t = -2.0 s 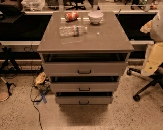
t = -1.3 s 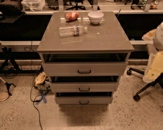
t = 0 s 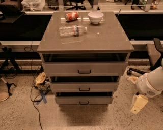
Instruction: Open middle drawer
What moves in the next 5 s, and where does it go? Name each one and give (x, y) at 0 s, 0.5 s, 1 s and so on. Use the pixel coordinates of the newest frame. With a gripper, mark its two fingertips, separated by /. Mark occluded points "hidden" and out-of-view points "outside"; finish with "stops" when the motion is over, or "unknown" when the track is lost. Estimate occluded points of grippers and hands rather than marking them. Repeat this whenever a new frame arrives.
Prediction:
robot gripper: (128, 79)/(133, 112) (125, 80)/(131, 113) (115, 82)/(122, 112) (107, 83)/(114, 111) (108, 83)/(114, 111) (108, 83)/(112, 109) (107, 84)/(112, 109) (102, 83)/(109, 106) (99, 80)/(106, 103) (99, 78)/(104, 100) (99, 78)/(103, 98)

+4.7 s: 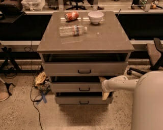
robot gripper: (99, 77)/(104, 99) (100, 78)/(103, 97) (100, 80)/(102, 94) (101, 81)/(103, 91) (101, 82)/(103, 90) (101, 82)/(103, 90) (101, 82)/(103, 91) (102, 81)/(104, 93) (102, 79)/(105, 100) stops

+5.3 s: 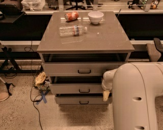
gray drawer with black handle: (84, 86) (84, 86) (84, 87) (84, 88) (84, 89) (84, 89) (84, 89) (84, 89) (84, 89) (84, 90) (84, 91)
robot gripper: (102, 78)/(105, 101) (102, 81)/(104, 98) (103, 84)/(105, 97) (104, 87)/(105, 96) (105, 88)/(105, 96) (105, 88)/(106, 97) (105, 85)/(107, 100) (106, 83)/(108, 105) (106, 86)/(108, 107) (106, 90)/(108, 108) (106, 93)/(108, 105)

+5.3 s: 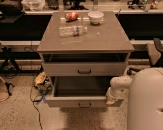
gray drawer with black handle: (84, 92) (84, 93) (84, 94) (84, 95) (84, 95) (84, 95) (84, 95) (84, 97) (84, 101) stops
robot gripper: (106, 96)/(108, 103) (107, 97)/(108, 105) (107, 99)/(109, 107) (108, 99)/(109, 109) (108, 96)/(111, 112) (110, 95)/(114, 118) (111, 97)/(116, 123) (111, 103)/(114, 120) (112, 111)/(114, 121) (113, 113)/(115, 123) (113, 113)/(115, 123)

